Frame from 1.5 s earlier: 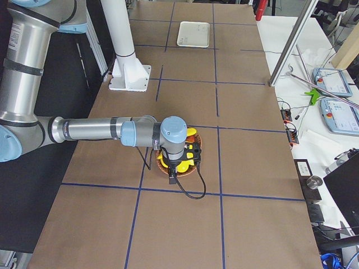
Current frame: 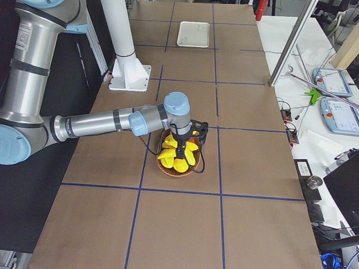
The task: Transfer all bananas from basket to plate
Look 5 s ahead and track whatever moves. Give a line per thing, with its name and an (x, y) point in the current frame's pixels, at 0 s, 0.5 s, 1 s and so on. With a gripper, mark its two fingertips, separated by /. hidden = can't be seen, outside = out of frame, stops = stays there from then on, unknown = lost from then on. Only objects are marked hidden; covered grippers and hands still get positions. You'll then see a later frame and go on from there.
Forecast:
yellow banana: (185, 149) (185, 149) (185, 149) (185, 149) (186, 146) (189, 139) (193, 122) (196, 103) (199, 83) (201, 67) (199, 55)
robot's left gripper: outside outside outside outside outside outside outside outside/(200, 2) (201, 8)/(199, 10) (198, 19)/(200, 20) (198, 25)/(201, 24)
robot's right gripper: (186, 140)/(183, 157) (187, 134)/(182, 150) (181, 138)/(176, 152) (178, 140)/(174, 152) (178, 142)/(177, 147) (182, 133)/(180, 139) (187, 118)/(186, 124) (192, 99)/(193, 105) (193, 81)/(193, 86) (195, 62)/(195, 67) (193, 52)/(193, 57)

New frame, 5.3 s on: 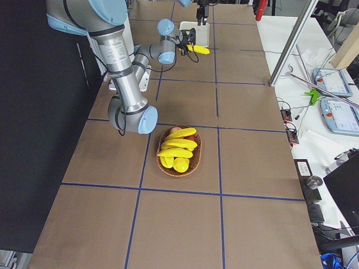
yellow banana: (197, 49) (197, 47) (197, 44) (196, 43) (196, 43) (197, 43) (199, 42) (199, 40) (195, 35) (196, 27) (198, 22)
robot's left gripper: (198, 28)/(202, 27) (195, 37)/(202, 36) (192, 43)/(200, 42) (191, 46)/(198, 46) (192, 48)/(196, 48) (192, 48)/(195, 48) (195, 48)/(198, 48) (198, 46)/(201, 46) (193, 41)/(194, 43) (193, 30)/(194, 31) (197, 23)/(198, 26)
robot's right gripper: (190, 46)/(190, 51) (188, 41)/(188, 47) (188, 40)/(187, 45) (187, 39)/(187, 45) (187, 39)/(187, 45) (186, 37)/(185, 47) (184, 36)/(183, 49) (188, 46)/(187, 60) (190, 75)/(190, 88) (184, 95)/(186, 107) (182, 99)/(186, 112)

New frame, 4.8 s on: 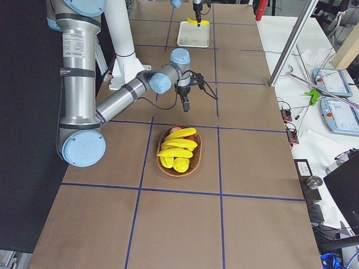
yellow banana: (181, 133) (181, 133) (181, 133) (181, 133) (181, 133) (181, 133) (180, 133) (180, 133) (180, 132) (180, 128) (179, 125)
robot's left gripper: (196, 26)/(197, 28) (198, 23)/(199, 25) (197, 24)/(198, 26) (196, 22)/(198, 26) (200, 18)/(201, 22) stops
robot's right gripper: (182, 99)/(186, 111) (182, 99)/(186, 112) (182, 99)/(186, 111) (182, 99)/(186, 112) (181, 104)/(184, 116) (179, 115)/(184, 127) (179, 122)/(185, 134) (178, 127)/(184, 139) (176, 127)/(182, 138) (177, 129)/(180, 136) (177, 128)/(180, 133)

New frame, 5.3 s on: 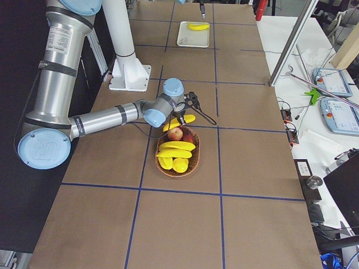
yellow banana: (179, 122) (189, 97) (195, 76) (193, 63) (191, 50) (192, 49) (192, 48) stops
robot's left gripper: (201, 18)/(202, 20) (202, 25)/(203, 26) (199, 36)/(203, 35) (196, 42)/(201, 40) (192, 46)/(198, 44) (191, 49)/(197, 47) (191, 50)/(197, 48) (191, 52)/(196, 50) stops
robot's right gripper: (179, 119)/(182, 124) (190, 94)/(191, 101) (190, 69)/(191, 75) (185, 53)/(186, 59) (186, 48)/(187, 54) (188, 46)/(189, 52) (188, 45)/(188, 51) (188, 45)/(188, 50) (187, 45)/(188, 50) (187, 44)/(188, 51) (186, 40)/(187, 53)

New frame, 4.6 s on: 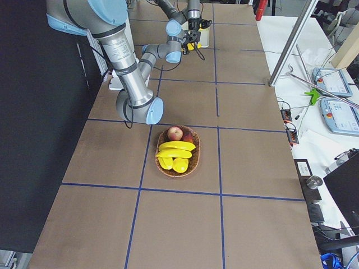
yellow banana: (192, 47) (193, 45) (194, 43) (195, 37) (197, 31) stops
robot's left gripper: (192, 52)/(194, 51) (192, 51)/(194, 51) (195, 48)/(197, 48) (196, 39)/(199, 39) (198, 32)/(199, 33) (199, 28)/(201, 29) (200, 21)/(203, 23) (201, 21)/(203, 22) (200, 22)/(201, 23) stops
robot's right gripper: (187, 43)/(188, 52) (185, 40)/(187, 54) (188, 53)/(189, 66) (193, 68)/(193, 81) (190, 75)/(191, 87) (189, 75)/(191, 87) (188, 75)/(190, 87) (179, 88)/(183, 100) (172, 112)/(177, 124) (168, 129)/(174, 141) (168, 136)/(173, 148)

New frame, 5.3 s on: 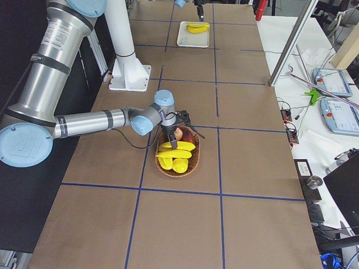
yellow banana: (177, 146) (177, 146) (177, 146) (177, 143) (177, 138) (179, 124) (185, 99) (192, 75) (194, 62) (194, 53) (195, 49)
robot's left gripper: (199, 23)/(200, 23) (199, 23)/(200, 23) (199, 23)/(200, 23) (199, 23)/(200, 23) (199, 23)/(200, 23) (199, 24)/(200, 24) (200, 29)/(200, 29) (200, 34)/(203, 32) (200, 40)/(204, 37) (197, 44)/(202, 40) (194, 49)/(199, 45)
robot's right gripper: (169, 135)/(174, 148) (171, 136)/(176, 148) (171, 137)/(175, 149) (172, 142)/(174, 148) (173, 139)/(174, 144) (174, 125)/(176, 130) (184, 98)/(186, 104) (186, 73)/(187, 79) (185, 58)/(186, 63) (186, 51)/(187, 56) (188, 47)/(189, 53)

